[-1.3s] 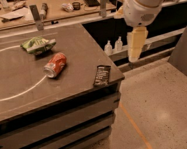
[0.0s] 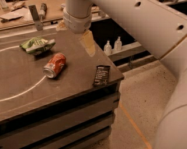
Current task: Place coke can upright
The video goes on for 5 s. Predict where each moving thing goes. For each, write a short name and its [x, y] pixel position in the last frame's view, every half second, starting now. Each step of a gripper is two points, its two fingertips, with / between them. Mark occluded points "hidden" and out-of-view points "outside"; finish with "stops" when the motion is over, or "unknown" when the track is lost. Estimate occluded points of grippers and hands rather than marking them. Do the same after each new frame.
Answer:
red coke can: [55, 65] [55, 65] [55, 65] [55, 65] [55, 65] [55, 65] [55, 65] [55, 65] [56, 64] [60, 59] [65, 55]
robot gripper: [57, 30]/[92, 56] [47, 37]/[85, 59] [45, 38]/[84, 58] [38, 45]/[78, 57] [34, 50]/[75, 59] [33, 54]/[73, 61] [39, 59]/[70, 65] [47, 63]/[66, 68] [49, 63]/[66, 67] [52, 58]/[69, 62] [56, 54]/[73, 58]

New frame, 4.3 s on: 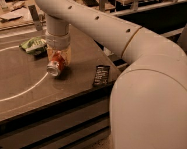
red coke can: [57, 63] [63, 55] [65, 54] [67, 50] [72, 42] [75, 39] [76, 38] [81, 33] [84, 27] [84, 26] [84, 26]
robot gripper: [50, 61]/[67, 65] [55, 54]/[72, 58] [56, 53]/[74, 56] [58, 49]/[76, 51] [62, 40]/[79, 40] [64, 38]/[81, 35] [65, 37]/[82, 34] [71, 32]/[82, 30] [76, 26]/[82, 23] [76, 25]/[82, 21] [75, 26]/[82, 19]

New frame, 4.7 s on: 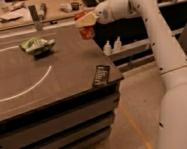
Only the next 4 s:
red coke can: [85, 25] [83, 26] [84, 28] [85, 31] [86, 36] [85, 38] [84, 41] [86, 42] [86, 42]
robot gripper: [76, 25]/[82, 20] [75, 27]/[81, 19] [76, 29]/[82, 18] [78, 33]/[84, 20] [80, 38]/[85, 25] [79, 40]/[84, 28] [78, 43]/[83, 31] [81, 48]/[87, 26] [89, 46]/[98, 20]

